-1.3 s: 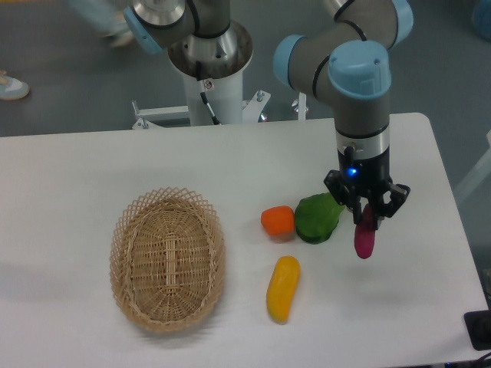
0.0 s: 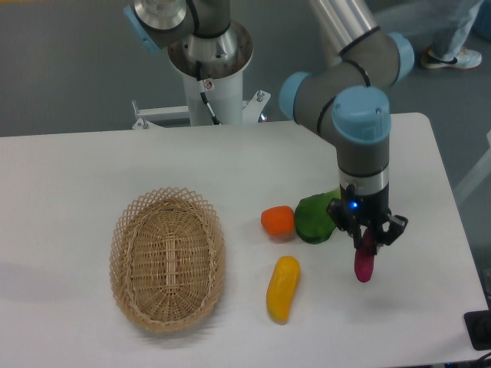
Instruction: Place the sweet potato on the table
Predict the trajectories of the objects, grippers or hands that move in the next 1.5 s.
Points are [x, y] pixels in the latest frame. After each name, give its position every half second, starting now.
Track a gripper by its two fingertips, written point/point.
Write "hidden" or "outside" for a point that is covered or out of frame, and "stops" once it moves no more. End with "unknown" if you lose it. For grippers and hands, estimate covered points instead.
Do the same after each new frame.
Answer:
purple sweet potato: [365, 257] [370, 271] [357, 283] [357, 285]
gripper: [376, 250]/[357, 244] [382, 265]/[364, 259] [369, 276]/[351, 271] [384, 275]/[341, 265]

